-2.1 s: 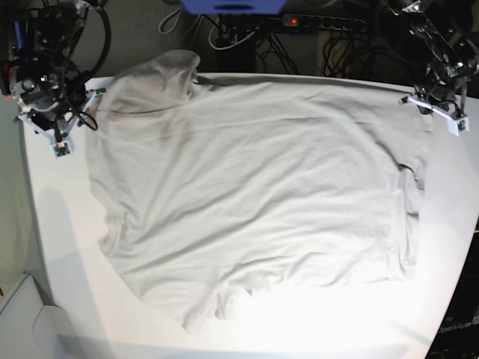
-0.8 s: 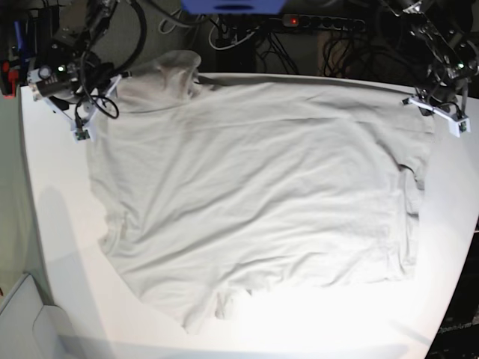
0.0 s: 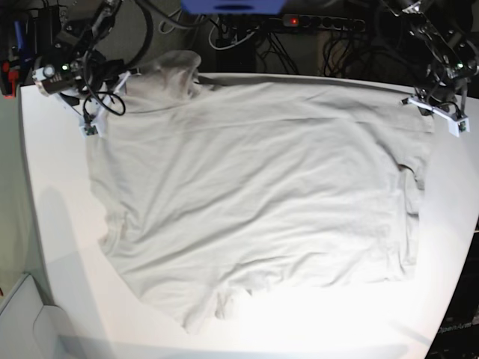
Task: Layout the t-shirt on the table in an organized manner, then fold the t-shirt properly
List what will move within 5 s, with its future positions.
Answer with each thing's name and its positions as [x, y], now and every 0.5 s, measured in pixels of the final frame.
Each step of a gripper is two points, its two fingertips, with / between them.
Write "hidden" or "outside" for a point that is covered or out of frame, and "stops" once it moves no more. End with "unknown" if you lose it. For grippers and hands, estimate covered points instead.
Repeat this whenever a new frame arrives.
light grey t-shirt: [253, 187] [253, 187] [253, 189] [254, 192] [254, 196] [256, 206] [258, 216] [258, 221] [259, 226] stops
robot's left gripper: [422, 113]/[422, 113] [422, 112]/[421, 113] [422, 112]/[421, 113] [427, 114]/[426, 114] [438, 130]/[437, 131] [445, 165]/[444, 165] [444, 181]/[443, 181] [444, 183]/[443, 183] [446, 192]/[445, 192] [455, 187]/[430, 191] [477, 181]/[452, 189]
robot's right gripper: [120, 91]/[98, 95] [127, 86]/[105, 90] [134, 95]/[133, 95] [117, 120]/[116, 120] [111, 161]/[110, 161] [110, 181]/[110, 182] [121, 198]/[120, 198] [128, 221]/[127, 222] [137, 230]/[136, 230] [150, 226]/[140, 231] [137, 212]/[120, 218]

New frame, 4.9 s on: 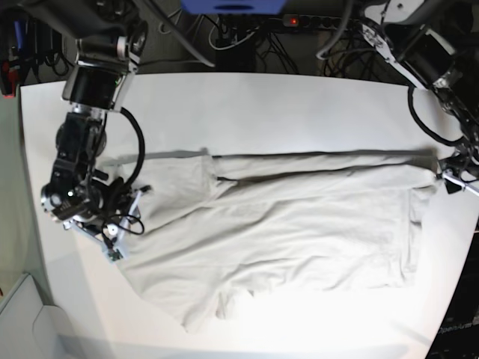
light grey t-shirt: [259, 227] [259, 227] [259, 227] [259, 227] [259, 227] [269, 221] [269, 221] [269, 221] [266, 198] [256, 173] [251, 166]
robot's left gripper: [473, 181]/[448, 188] [469, 141]/[432, 151] [456, 153]/[422, 166] [431, 175]/[407, 181] [420, 175]/[419, 176] [429, 169]/[427, 169] [428, 169]/[427, 169] [428, 169]/[427, 169] [432, 141]/[431, 142] [425, 124]/[424, 124] [424, 123]/[423, 123]
robot's right gripper: [139, 217]/[123, 223] [115, 195]/[95, 201] [115, 193]/[95, 199] [114, 189]/[94, 195] [108, 191]/[88, 198] [117, 183]/[98, 189] [124, 173]/[105, 179] [124, 164]/[121, 164] [103, 148]/[100, 149] [97, 102]/[94, 103] [91, 95]/[88, 96]

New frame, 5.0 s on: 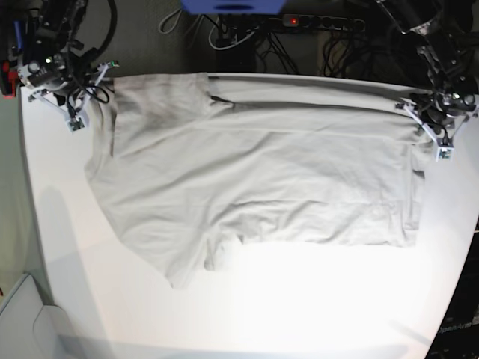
robot's left gripper: [424, 123]/[423, 123] [428, 117]/[417, 116] [440, 115]/[413, 112] [450, 118]/[424, 116] [446, 117]/[419, 114] [446, 117]/[419, 114] [446, 117]/[419, 115] [443, 116]/[416, 114] [443, 116]/[416, 114] [471, 131]/[444, 132] [462, 183]/[435, 184]
robot's right gripper: [91, 95]/[88, 96] [91, 88]/[84, 91] [92, 84]/[81, 88] [108, 81]/[90, 86] [118, 99]/[100, 104] [129, 100]/[111, 105] [127, 111]/[126, 111] [131, 164]/[130, 164] [132, 184]/[131, 185] [145, 179]/[130, 186] [135, 211]/[118, 218]

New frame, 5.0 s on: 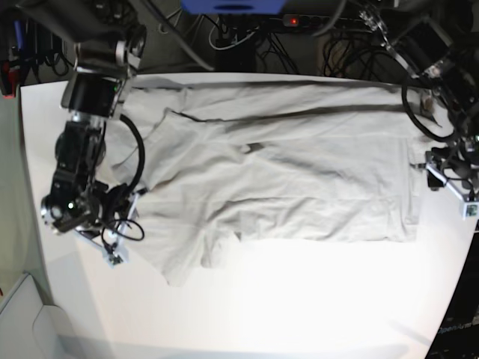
light grey t-shirt: [250, 168] [250, 168] [250, 168] [250, 168] [250, 168] [250, 168] [249, 168] [247, 168] [241, 165] [238, 152] [241, 138]
robot's left gripper: [462, 183]/[435, 184] [424, 226]/[387, 231] [408, 227]/[373, 233] [427, 218]/[393, 229] [420, 219]/[386, 231] [417, 220]/[383, 231] [408, 223]/[375, 235] [392, 225]/[390, 225] [402, 219]/[400, 220] [406, 182]/[404, 182] [423, 165]/[421, 165]
robot's right gripper: [135, 211]/[118, 218] [152, 260]/[134, 265] [138, 260]/[120, 264] [135, 243]/[118, 248] [131, 238]/[113, 242] [130, 229]/[114, 232] [134, 228]/[120, 231] [128, 228]/[127, 228] [99, 244]/[98, 245] [94, 224]/[92, 224] [97, 186]/[95, 187]

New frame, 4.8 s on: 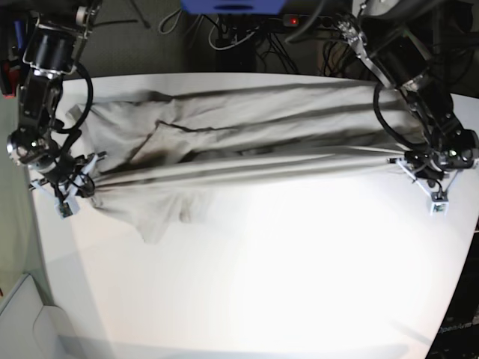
light grey t-shirt: [239, 143] [242, 130] [245, 123] [245, 121] [245, 120] [245, 119] [246, 123] [242, 146] [239, 153] [240, 150] [241, 149]
robot's left gripper: [418, 168]/[416, 168] [423, 162]/[421, 162] [432, 140]/[430, 140] [428, 138]/[426, 138] [437, 138]/[435, 137] [425, 108]/[423, 107] [416, 113]/[414, 113] [384, 175]/[382, 175] [388, 167]/[386, 167] [410, 176]/[408, 176] [414, 158]/[412, 158]
robot's right gripper: [91, 196]/[89, 196] [96, 178]/[94, 179] [107, 148]/[105, 149] [112, 144]/[111, 145] [123, 134]/[121, 135] [123, 134]/[121, 135] [123, 136]/[121, 137] [113, 160]/[111, 161] [102, 178]/[101, 179] stops

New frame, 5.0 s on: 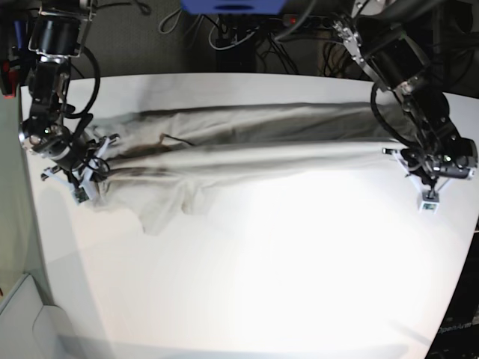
robot's left gripper: [414, 158]/[412, 158] [414, 148]/[409, 147] [443, 153]/[406, 147] [425, 145]/[391, 138] [421, 148]/[386, 141] stops
robot's right gripper: [105, 179]/[103, 179] [105, 178]/[103, 179] [102, 178]/[85, 185] [94, 192]/[76, 201] [139, 219]/[120, 230] [155, 217]/[137, 224] [150, 220]/[149, 220] [119, 209]/[118, 209] [109, 163]/[108, 164] [113, 147]/[112, 148] [103, 149]/[89, 157]

